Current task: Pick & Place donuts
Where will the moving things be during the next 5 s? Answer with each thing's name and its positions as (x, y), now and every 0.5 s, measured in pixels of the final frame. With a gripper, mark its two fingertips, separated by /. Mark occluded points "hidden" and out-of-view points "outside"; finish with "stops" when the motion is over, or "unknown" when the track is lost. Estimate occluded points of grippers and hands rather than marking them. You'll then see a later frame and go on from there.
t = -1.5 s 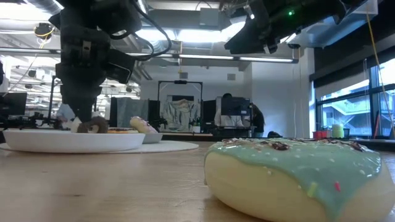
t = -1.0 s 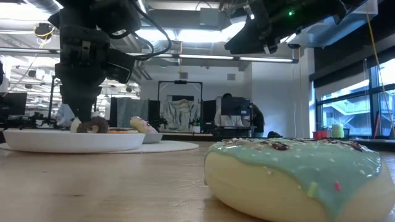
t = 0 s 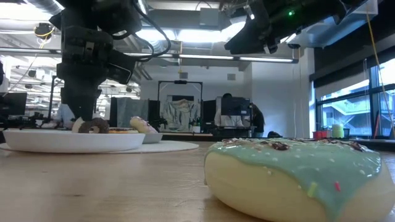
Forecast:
green frosted donut: (299, 180) (299, 180) (299, 180) (299, 180) (299, 180) (299, 180) (299, 180) (290, 172) (247, 132) (234, 87) (226, 60)
white plate: (74, 141) (77, 141) (80, 142) stops
robot's left gripper: (86, 125)/(87, 120) (83, 126)/(85, 122) (77, 130)/(79, 127) (73, 131)/(75, 129) (142, 97)/(142, 92) (169, 70)/(167, 63) (164, 65)/(162, 58) (164, 65)/(161, 58) (168, 63)/(166, 56) (183, 61)/(185, 57) (193, 56)/(197, 54)
robot's right gripper: (225, 48)/(230, 52) (225, 48)/(230, 52) (225, 48)/(230, 52) (225, 48)/(230, 52) (236, 52)/(234, 59) (243, 46)/(230, 57) (282, 102)/(248, 119) (291, 169)/(264, 173) (239, 127)/(238, 126) (237, 53)/(237, 53) (228, 55)/(229, 55)

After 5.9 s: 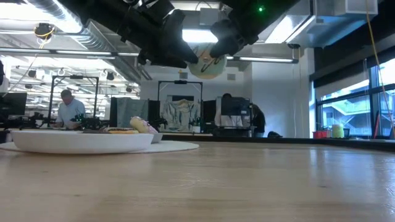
green frosted donut: (207, 61) (204, 64) (203, 64) (171, 74) (139, 85) (118, 97) (115, 110) (112, 121) (112, 122) stops
robot's left gripper: (187, 65)/(197, 61) (189, 65)/(197, 61) (192, 64)/(194, 63) (187, 69)/(188, 68) (140, 79)/(141, 79) (102, 94)/(103, 94) (107, 108)/(107, 108) (104, 117)/(106, 117) (103, 117)/(107, 117) (100, 117)/(109, 117) (110, 97)/(118, 98)
robot's right gripper: (212, 55)/(213, 54) (209, 57)/(210, 57) (209, 57)/(210, 57) (209, 44)/(213, 43) (241, 52)/(244, 52) (240, 54)/(242, 53) (241, 55)/(243, 53) (241, 55)/(243, 54) (241, 55)/(244, 54) (241, 55)/(243, 54) (267, 69)/(267, 69)

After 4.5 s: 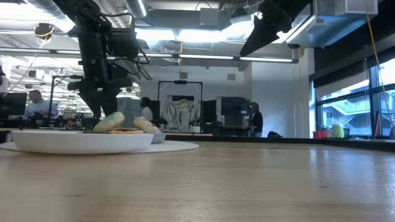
robot's left gripper: (100, 117)/(109, 117) (110, 97)/(118, 98) (135, 82)/(142, 80) (146, 78)/(153, 75) (150, 75)/(158, 71) (152, 73)/(160, 68) (153, 73)/(160, 68) (153, 73)/(160, 68) (153, 73)/(160, 68) (153, 73)/(160, 68) (154, 68)/(160, 63)
robot's right gripper: (241, 55)/(243, 54) (267, 69)/(267, 69) outside outside outside outside outside outside outside outside (263, 70)/(263, 69)

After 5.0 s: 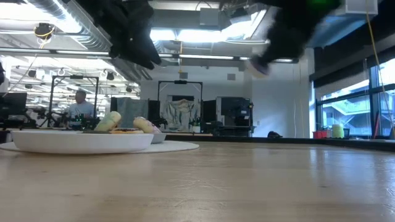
blue frosted donut: (257, 66) (226, 55) (194, 45) (175, 38) (173, 37) (173, 37) (173, 37) (173, 37) (110, 74) (70, 103) (65, 119)
robot's left gripper: (154, 68)/(160, 63) (150, 55)/(158, 51) (156, 49)/(163, 46) (166, 30)/(174, 23) (165, 35)/(173, 29) (166, 35)/(173, 29) (168, 33)/(170, 31) (168, 33)/(169, 32) (110, 73)/(110, 72) (68, 103)/(69, 103) (63, 121)/(63, 121)
robot's right gripper: (263, 70)/(263, 69) (225, 46)/(227, 46) (182, 41)/(183, 40) (177, 36)/(177, 36) (175, 33)/(176, 33) (174, 32)/(174, 32) (174, 33)/(175, 33) (175, 28)/(182, 29) (212, 41)/(213, 45) (212, 42)/(214, 46) (215, 45)/(216, 48)

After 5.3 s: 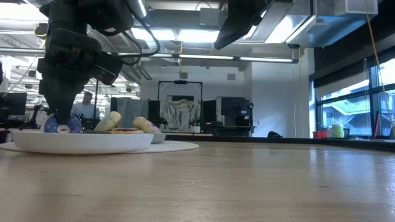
blue frosted donut: (62, 129) (62, 129) (62, 129) (62, 129) (59, 129) (61, 131) (63, 137) stops
robot's left gripper: (62, 124)/(63, 123) (62, 124)/(63, 123) (62, 125)/(64, 122) (62, 126)/(65, 122) (58, 127)/(63, 120) (62, 127)/(69, 119) (67, 122)/(73, 115) (136, 62)/(127, 43) (129, 38)/(119, 20) (112, 8)/outside (114, 32)/(99, 15)
robot's right gripper: (216, 46)/(217, 49) (217, 46)/(218, 49) (217, 46)/(218, 50) (217, 46)/(218, 50) (218, 47)/(218, 50) (218, 47)/(219, 51) (226, 55)/(227, 56) (255, 69)/(254, 73) (287, 58)/(284, 66) (307, 38)/(301, 48) (311, 31)/(304, 42)

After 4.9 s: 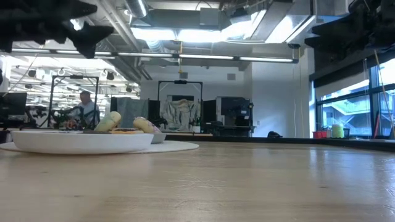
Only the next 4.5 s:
robot's left gripper: (113, 28)/(97, 10) (107, 35)/(91, 17) (108, 46)/(96, 31) (108, 46)/(97, 33) (110, 55)/(104, 44) (110, 62)/(108, 52) stops
robot's right gripper: (311, 31)/(304, 41) (316, 22)/(308, 33) (317, 31)/(309, 41) (310, 53)/(306, 61) (307, 70)/(307, 74) stops

